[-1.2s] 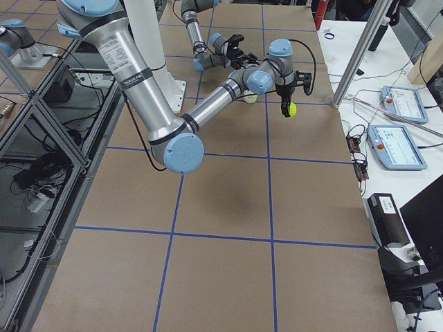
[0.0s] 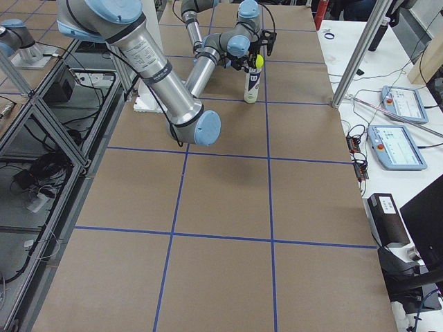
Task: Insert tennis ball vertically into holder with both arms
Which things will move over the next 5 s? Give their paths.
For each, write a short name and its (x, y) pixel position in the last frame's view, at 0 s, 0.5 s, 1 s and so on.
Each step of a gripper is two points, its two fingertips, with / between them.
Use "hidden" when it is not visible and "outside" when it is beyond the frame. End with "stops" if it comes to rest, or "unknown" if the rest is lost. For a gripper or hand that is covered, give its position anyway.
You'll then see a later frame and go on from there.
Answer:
robot's left gripper: (259, 67)/(249, 72) (259, 67)/(249, 72) (259, 67)/(249, 72) (259, 67)/(249, 72) (260, 65)/(249, 71) (261, 55)/(249, 60) (260, 41)/(250, 46) (278, 30)/(274, 38) (288, 23)/(286, 31) (281, 20)/(279, 30) (271, 11)/(271, 18)
robot's right gripper: (258, 58)/(254, 69) (256, 57)/(253, 67) (255, 59)/(252, 69) (256, 57)/(252, 70) (256, 57)/(251, 71) (258, 62)/(254, 76) (263, 74)/(260, 88) (270, 91)/(269, 106) (274, 108)/(274, 123) (275, 135)/(277, 151) (268, 170)/(273, 189)

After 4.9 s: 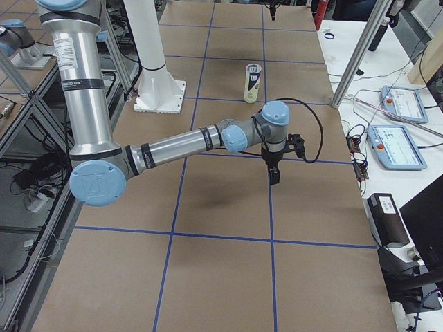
robot's left gripper: (273, 13)/(272, 20) (263, 5)/(264, 11) outside/(261, 2) outside/(259, 1) outside/(256, 2) outside/(254, 2) outside/(254, 2) outside/(256, 2) stops
robot's right gripper: (268, 165)/(273, 184) (268, 186)/(272, 207) (269, 193)/(272, 215) (271, 200)/(274, 222) (271, 201)/(274, 223) (268, 203)/(271, 225) (268, 201)/(271, 223) (268, 199)/(272, 221) (269, 197)/(273, 219) (271, 194)/(275, 216) (271, 197)/(275, 220)

